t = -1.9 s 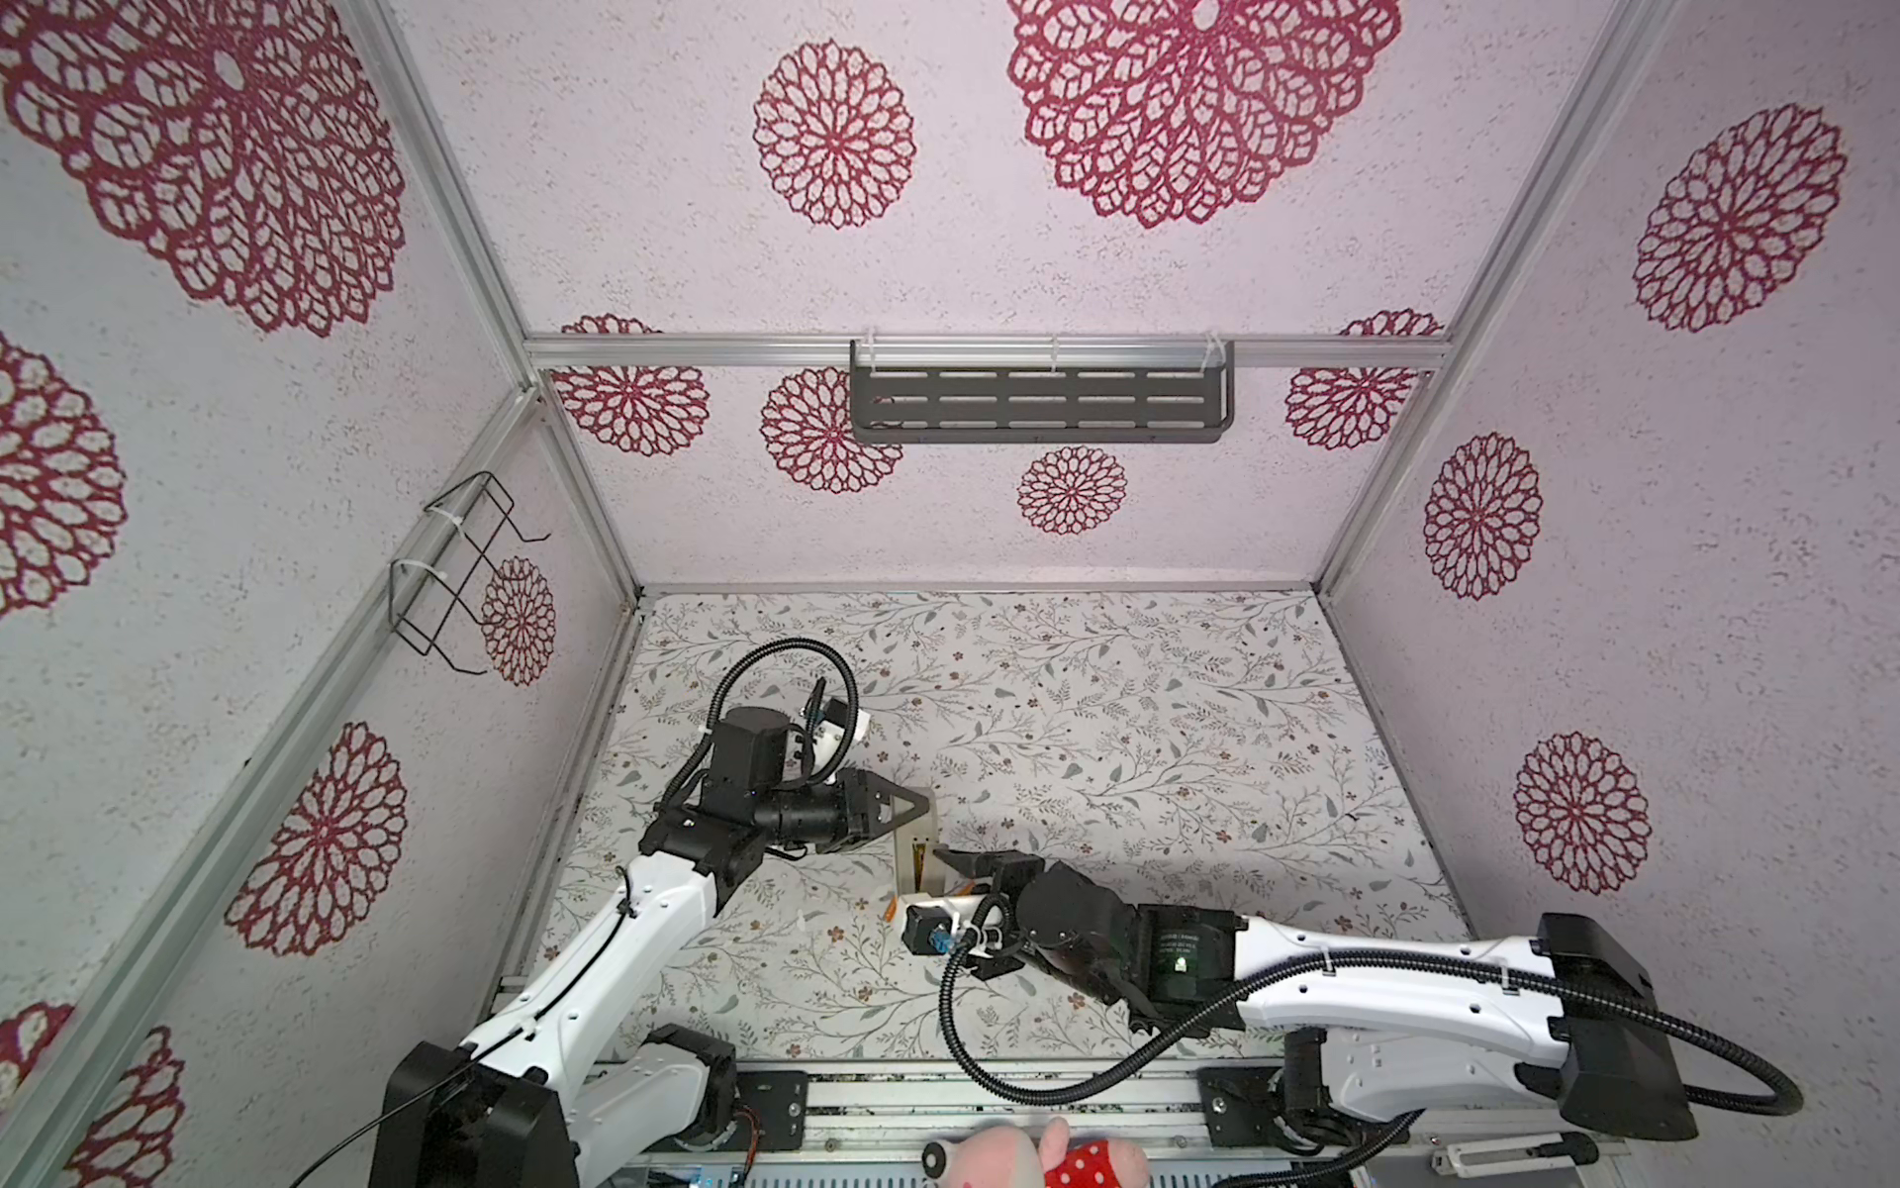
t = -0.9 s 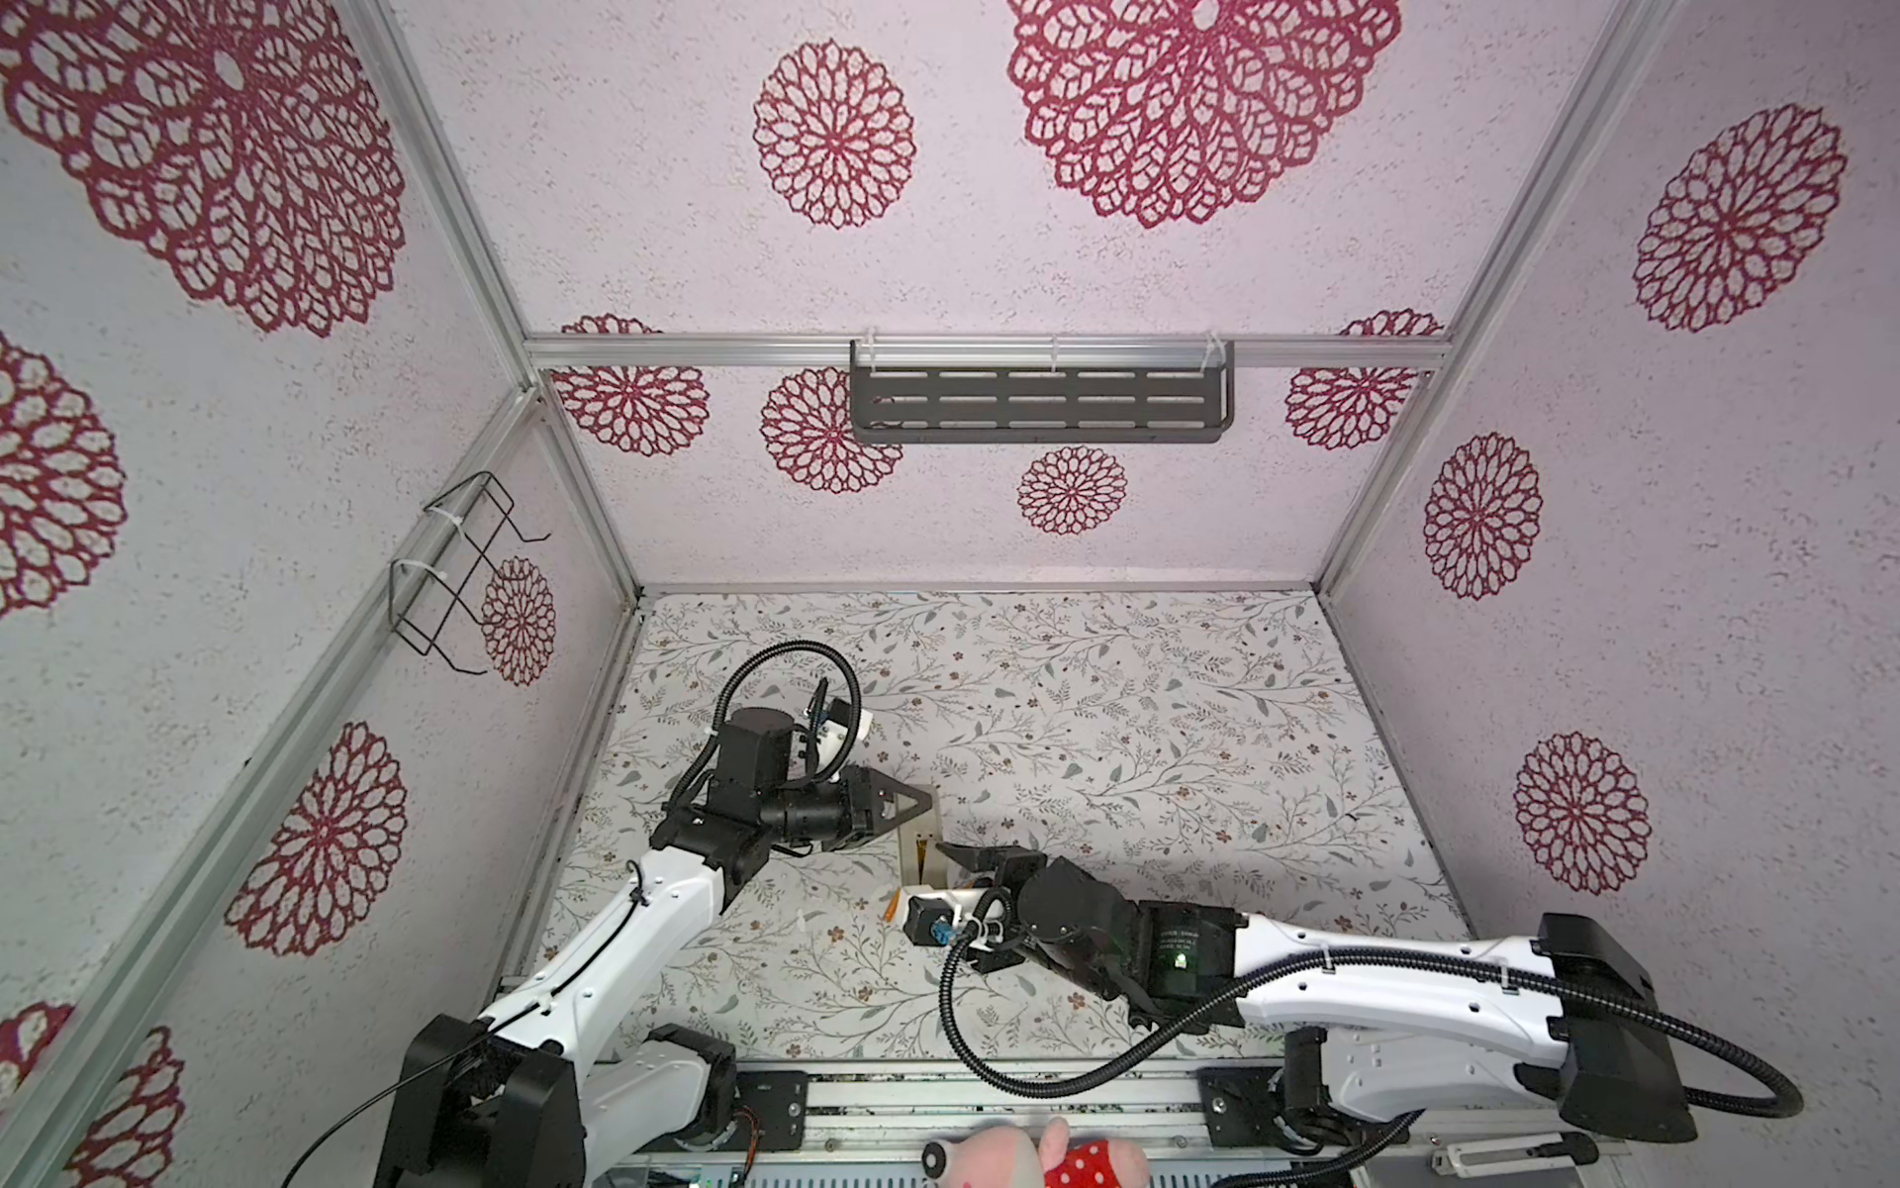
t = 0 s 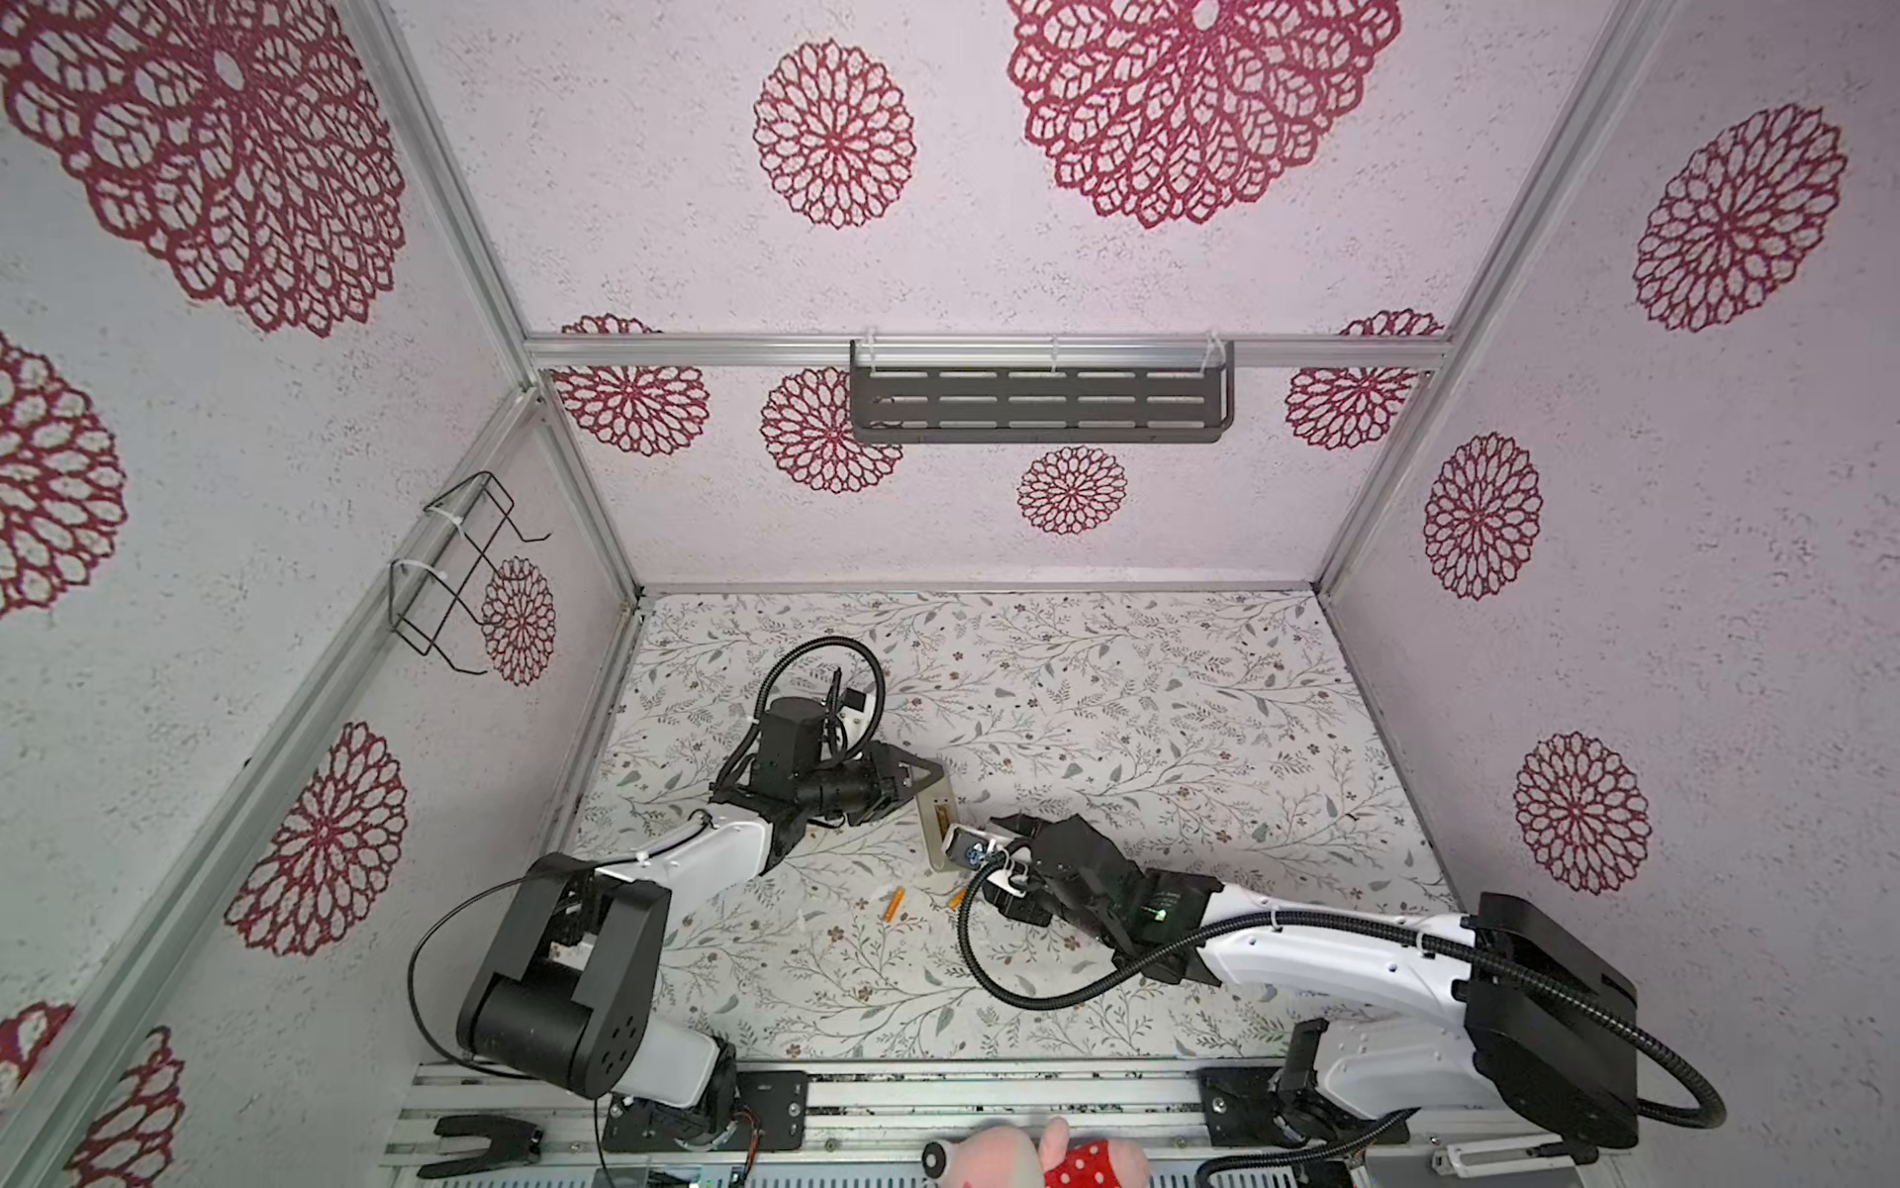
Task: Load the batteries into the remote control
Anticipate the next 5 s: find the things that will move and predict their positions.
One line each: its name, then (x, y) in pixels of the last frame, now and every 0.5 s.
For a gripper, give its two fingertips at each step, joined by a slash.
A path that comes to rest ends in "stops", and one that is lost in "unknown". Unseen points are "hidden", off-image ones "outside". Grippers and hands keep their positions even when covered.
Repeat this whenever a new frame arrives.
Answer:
beige remote control: (938, 820) (932, 811) (901, 829) (882, 846) (883, 858) stops
robot's left gripper: (934, 781)/(942, 774) (921, 770)/(931, 764) (886, 771)/(897, 766) (859, 801)/(872, 795) (853, 812)/(865, 808) (866, 827)/(876, 825) stops
robot's right gripper: (978, 864)/(994, 822) (990, 851)/(1010, 812) (992, 828)/(1033, 793) (975, 881)/(1022, 862) (953, 881)/(1002, 868) (954, 888)/(1004, 879) (945, 888)/(994, 878) (950, 888)/(984, 881) stops

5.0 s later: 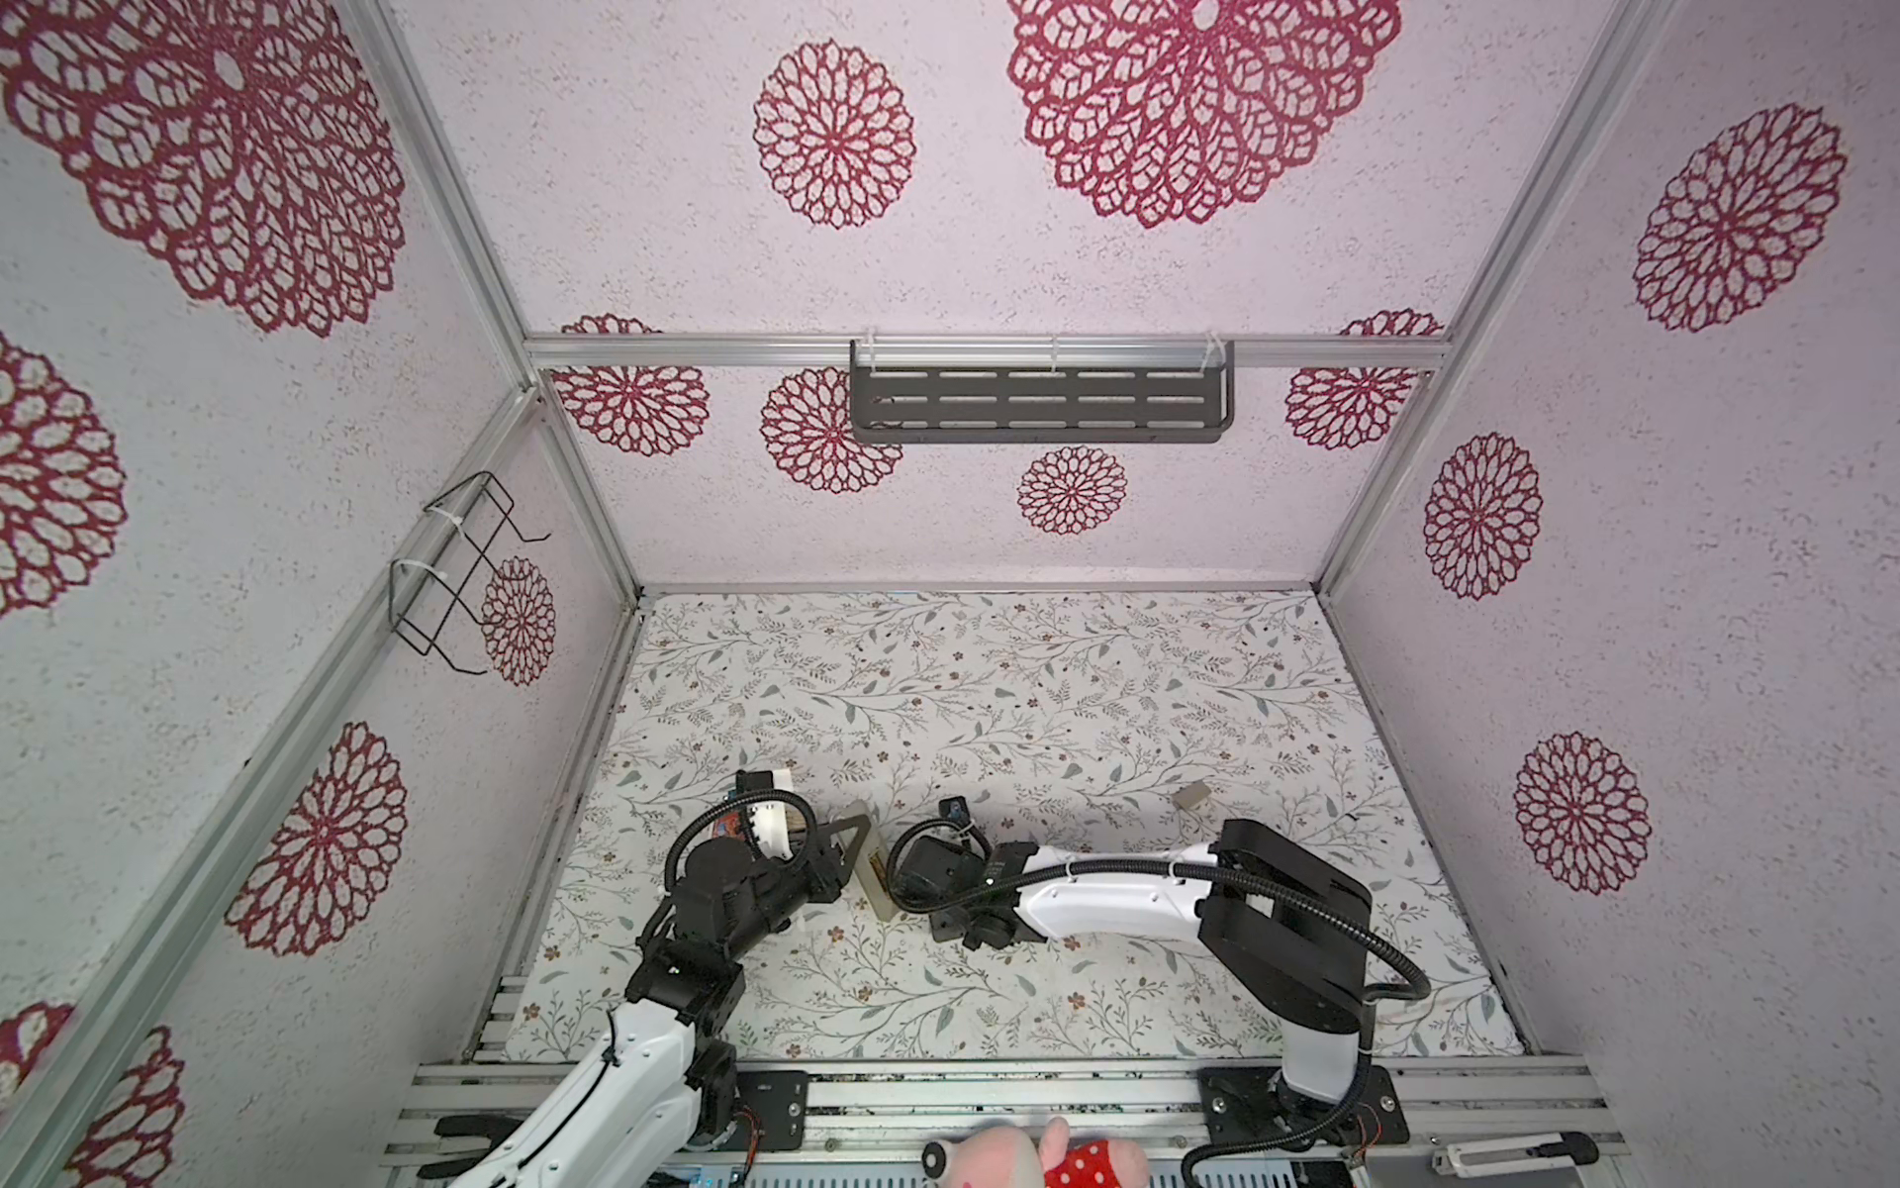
beige remote control: (879, 870) (879, 870) (881, 881) (889, 897) (894, 906) (891, 906) (893, 906) (895, 906) (898, 909) (904, 897) (912, 897)
robot's left gripper: (858, 824)/(869, 823) (858, 826)/(869, 824) (865, 832)/(876, 831) (881, 850)/(893, 850) (875, 857)/(888, 857) (874, 857)/(886, 856) (878, 858)/(890, 858) (880, 855)/(892, 857) (881, 860)/(893, 860) (889, 849)/(900, 847) (902, 848)/(912, 843)
robot's right gripper: (947, 900)/(979, 893) (960, 899)/(980, 895) (979, 899)/(988, 896) (996, 904)/(1002, 902) (1006, 918)/(1018, 911) (1003, 917)/(1018, 909) (1004, 916)/(1015, 910) (1006, 915)/(1012, 911) (1009, 928)/(1015, 924) (974, 901)/(980, 896) (934, 898)/(939, 893)

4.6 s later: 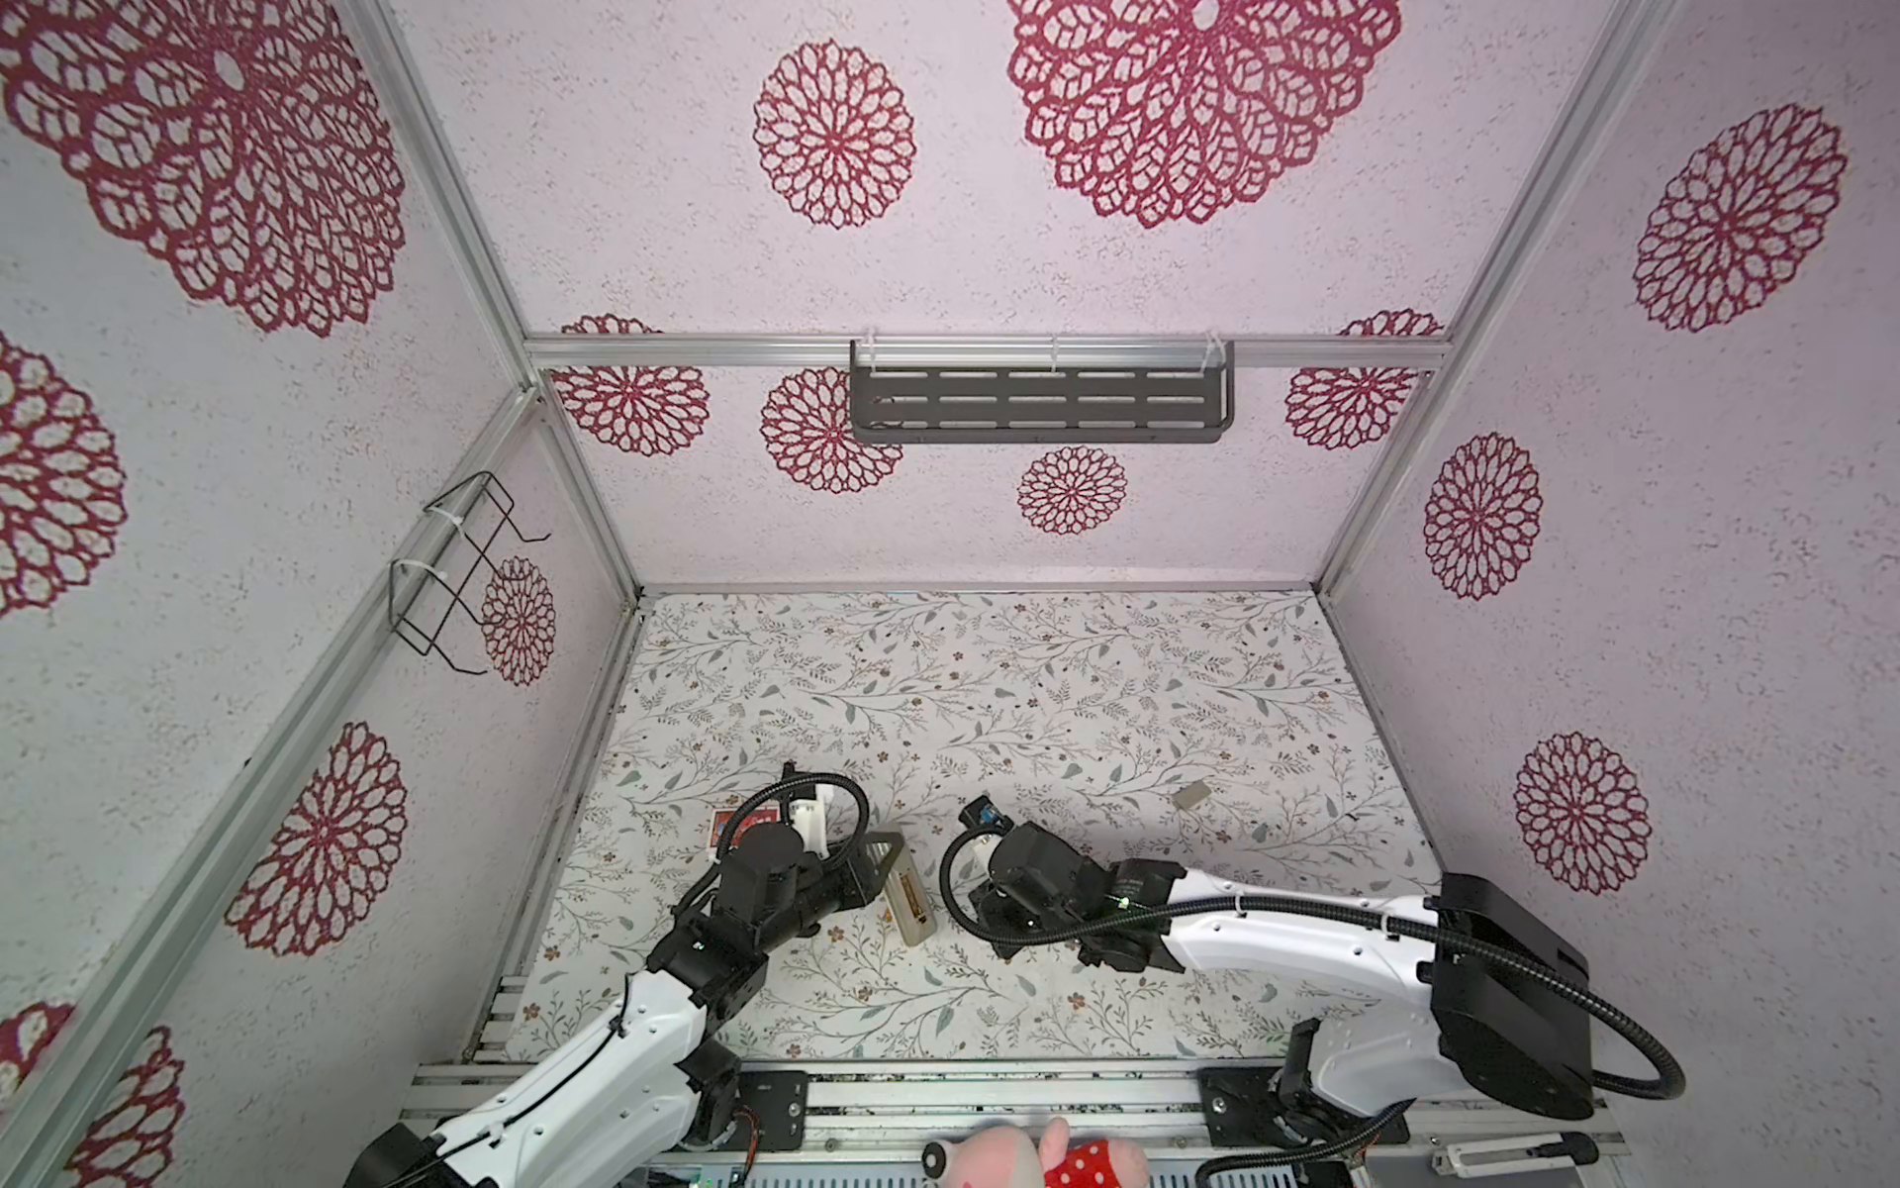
robot's right gripper: (974, 899)/(979, 895) (931, 895)/(935, 889) (914, 867)/(919, 861) (928, 871)/(933, 866) (924, 873)/(929, 869) (920, 875)/(925, 871) (915, 875)/(920, 870) (913, 881)/(918, 876) (911, 883)/(917, 877) (909, 891)/(926, 875) (908, 892)/(939, 863)

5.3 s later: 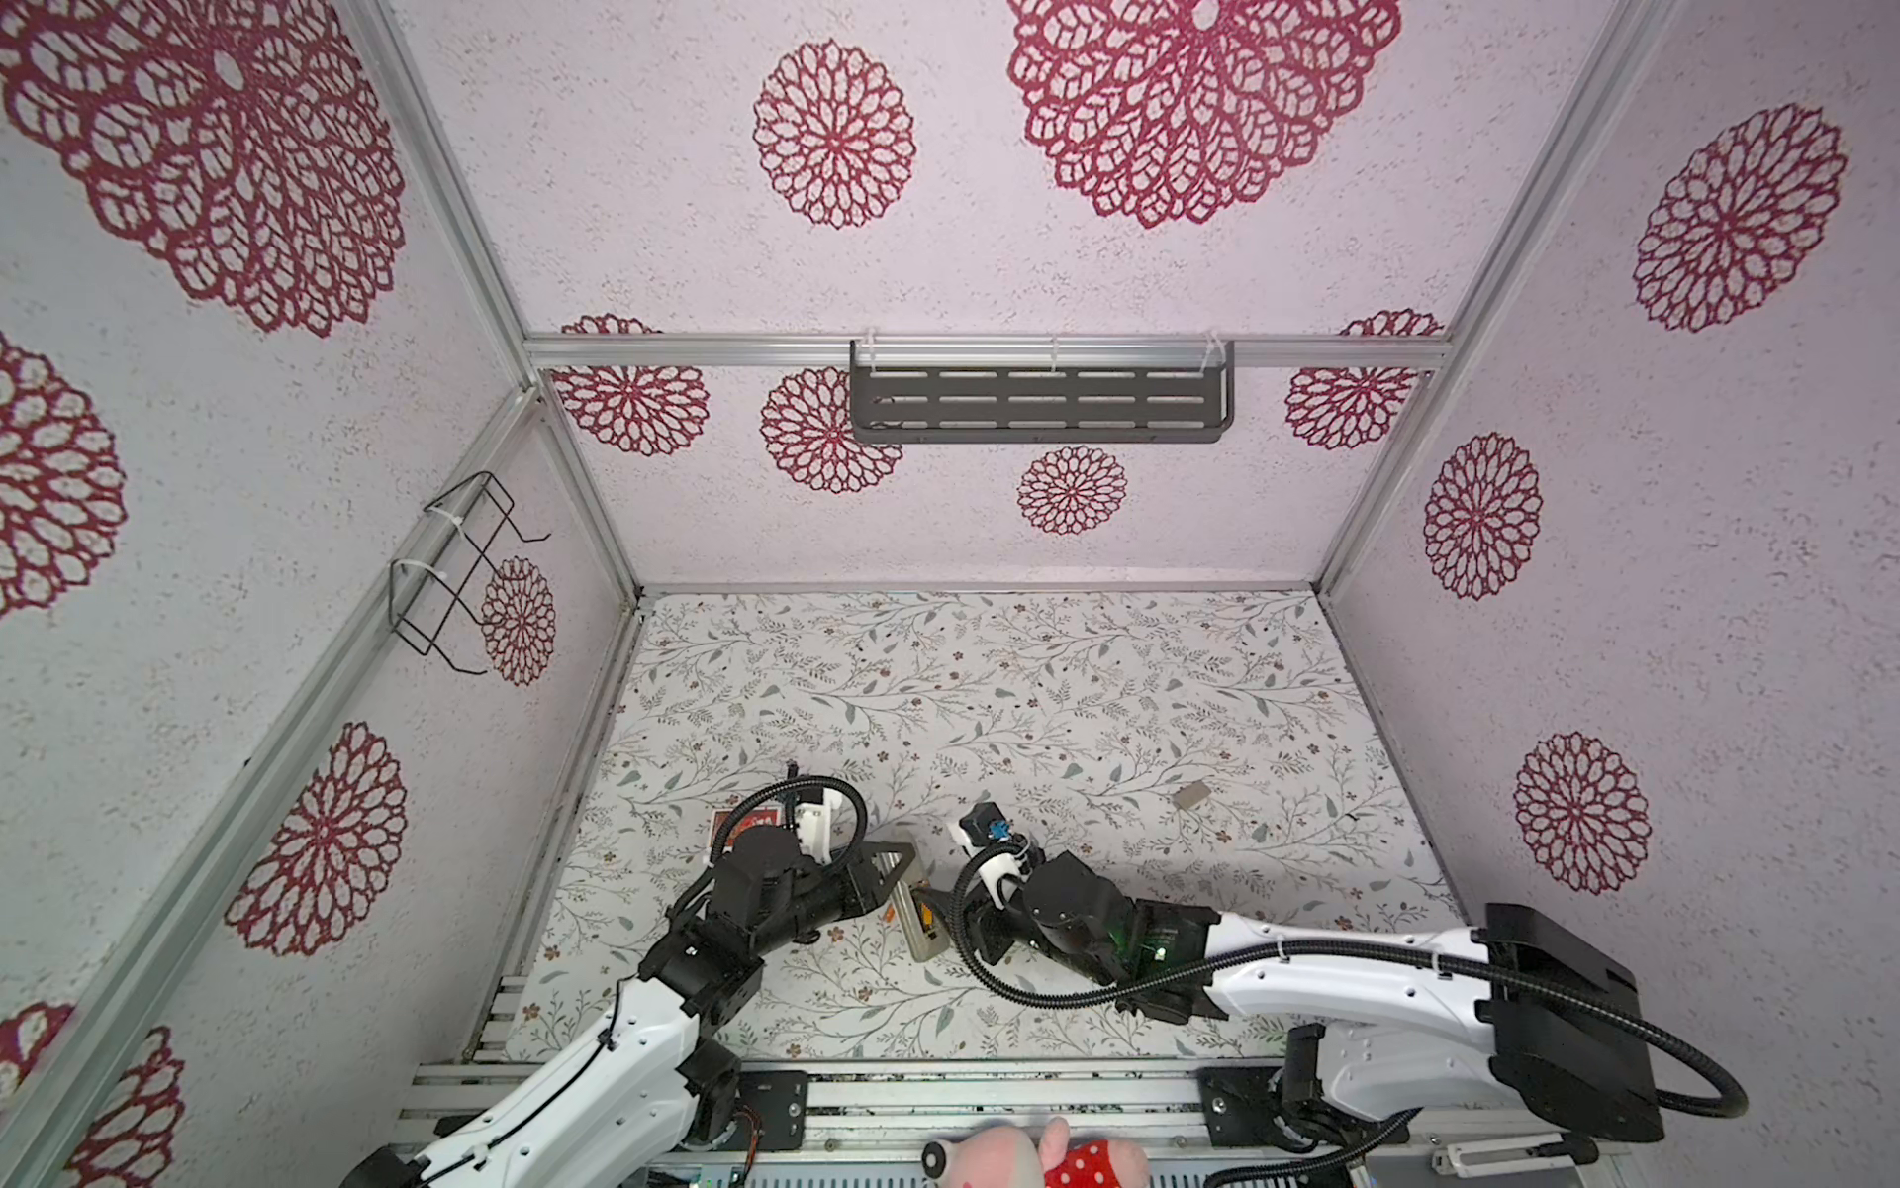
beige remote control: (920, 912) (931, 930) (941, 947) (941, 950) (941, 953) (944, 958) stops
orange battery: (926, 918) (937, 933) (947, 947) (947, 950) (947, 956) (949, 961) (950, 965) stops
robot's left gripper: (904, 857)/(914, 854) (920, 868)/(930, 866) (937, 891)/(948, 891) (940, 894)/(950, 893) (941, 895)/(952, 894) (942, 898)/(952, 897) (943, 899)/(953, 899) (942, 902)/(952, 901) stops
robot's right gripper: (920, 893)/(962, 850) (952, 917)/(980, 853) (964, 932)/(975, 884) (959, 945)/(965, 906) (959, 950)/(964, 919) (954, 949)/(958, 922) (952, 952)/(955, 929) (949, 958)/(951, 937) (948, 964)/(949, 944) stops

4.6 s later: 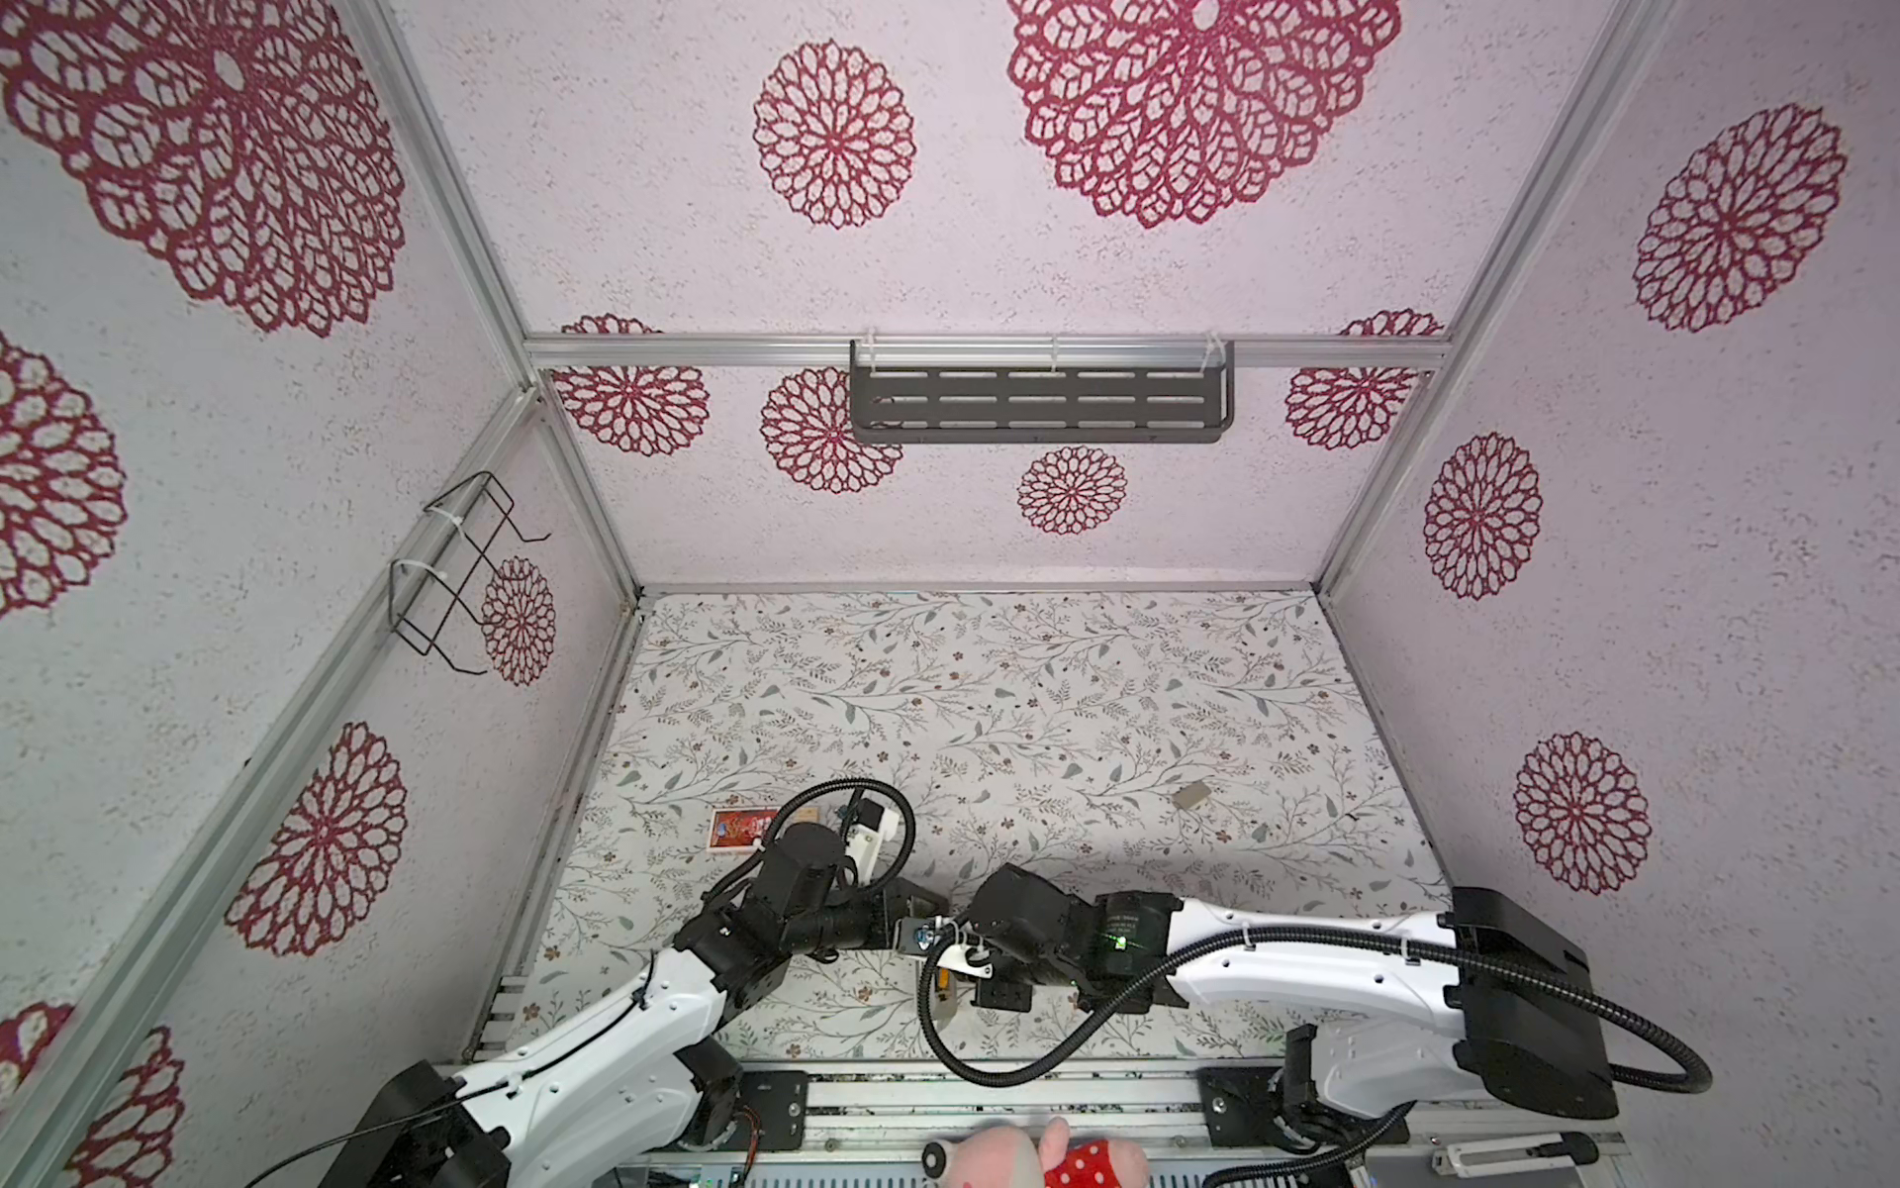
beige remote control: (941, 965) (939, 970) (938, 971) (938, 971) (940, 959) (943, 944) (944, 935) (940, 926) (907, 903) (874, 880) (847, 865)
orange battery: (944, 971) (942, 979) (941, 980) hidden hidden (944, 939) (946, 935) (945, 926) (911, 903) (878, 880) (850, 863)
robot's left gripper: (937, 910)/(948, 909) (935, 914)/(947, 913) (935, 914)/(946, 912) (935, 906)/(946, 905) (933, 901)/(944, 900) (937, 882)/(947, 882) (937, 874)/(947, 874) (937, 870)/(946, 872) (903, 847)/(913, 846) (844, 824)/(854, 820) (811, 818)/(823, 813)
robot's right gripper: (946, 965)/(947, 948) (944, 967)/(945, 954) (944, 964)/(944, 955) (944, 978)/(945, 970) (945, 979)/(945, 969) (960, 941)/(972, 900) (989, 898)/(1020, 848) (988, 877)/(1028, 825) (987, 895)/(1026, 840) (970, 899)/(1007, 844) (916, 856)/(968, 827)

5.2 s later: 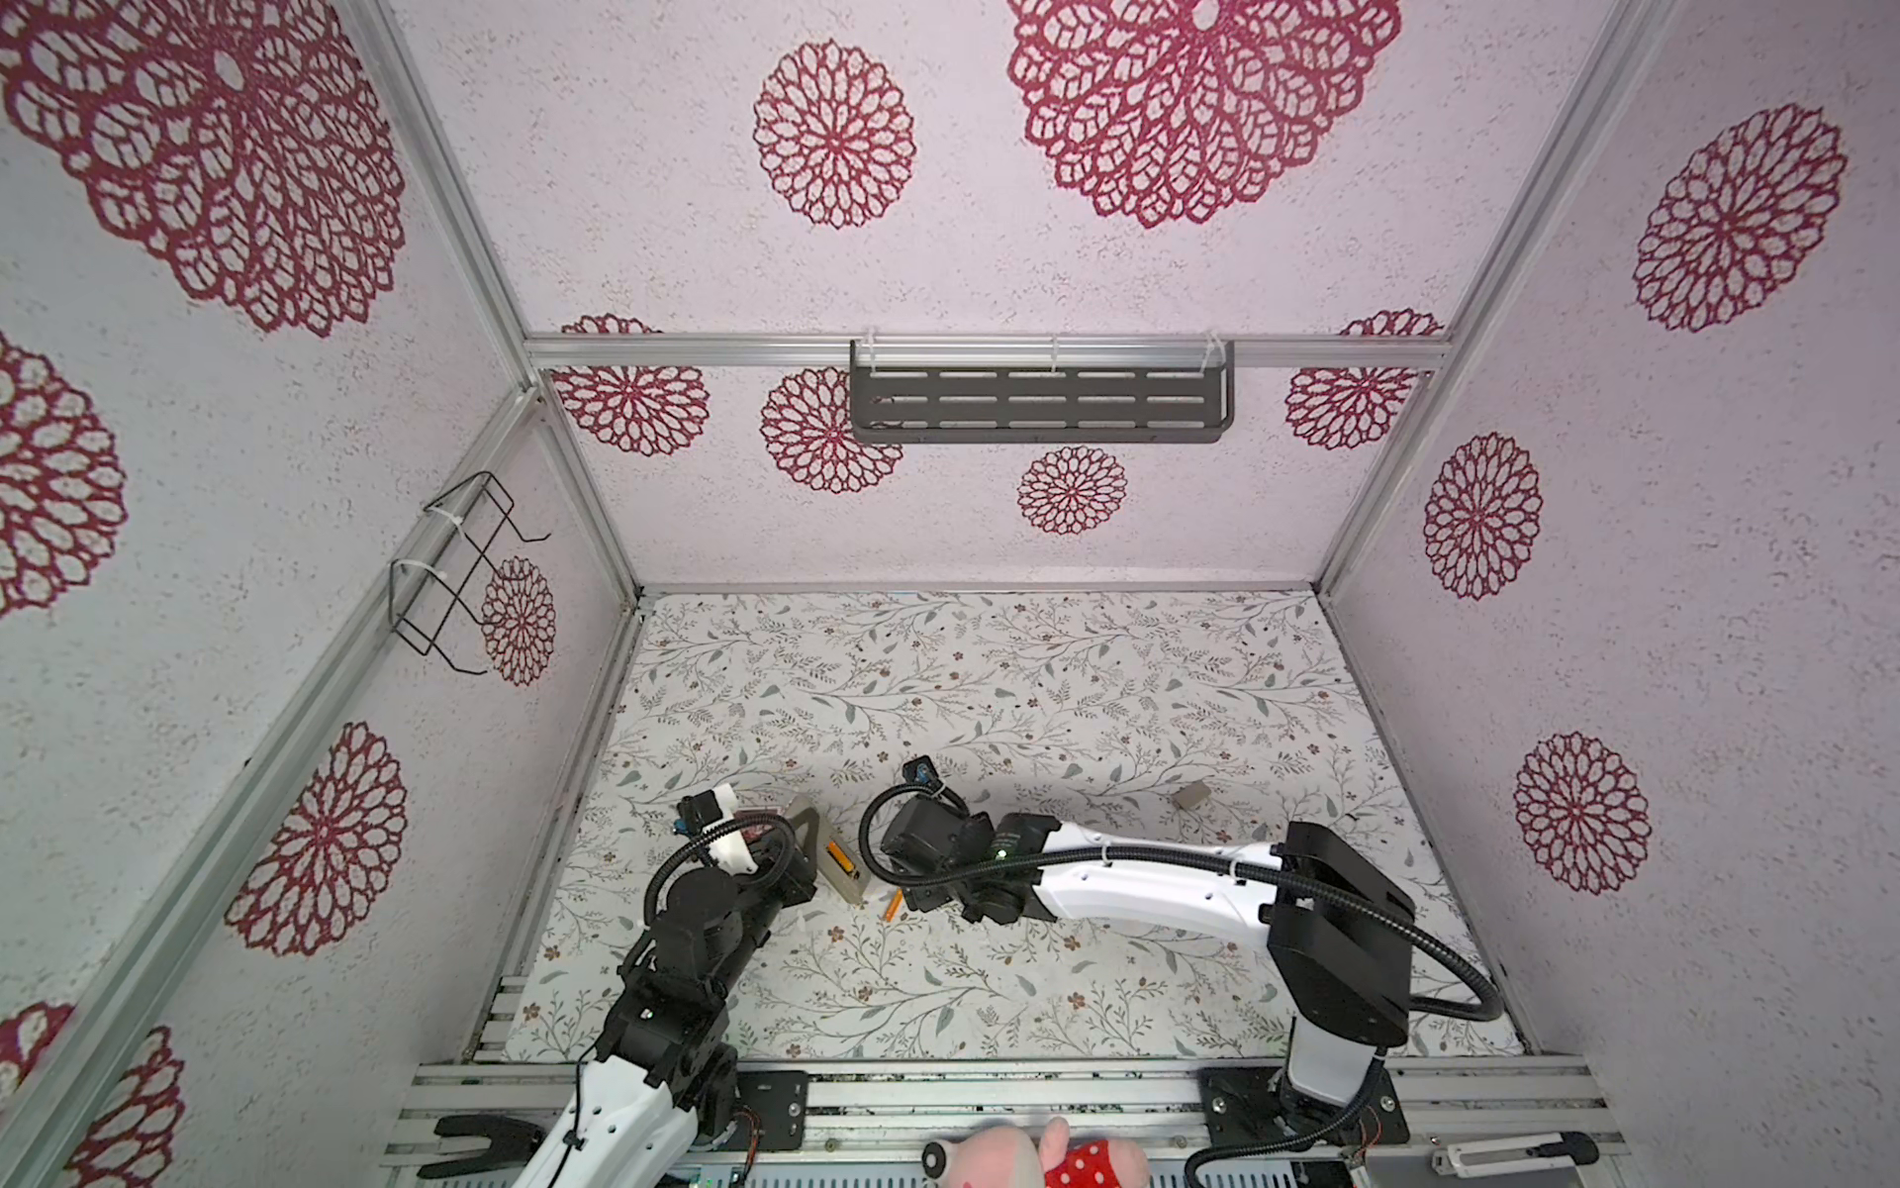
robot's left gripper: (802, 820)/(814, 815) (781, 822)/(793, 817) (776, 833)/(789, 828) (775, 835)/(787, 830) (779, 837)/(791, 831) (780, 838)/(792, 832) (787, 836)/(800, 830) (813, 828)/(824, 824) (836, 827)/(848, 824) stops
robot's right gripper: (905, 864)/(961, 840) (886, 885)/(943, 867) (877, 892)/(930, 876) (877, 902)/(920, 891) (879, 900)/(907, 893) (878, 898)/(900, 893) (892, 899)/(899, 898) (910, 913)/(916, 910) (936, 926)/(941, 922) (934, 935)/(952, 918) (946, 953)/(965, 935)

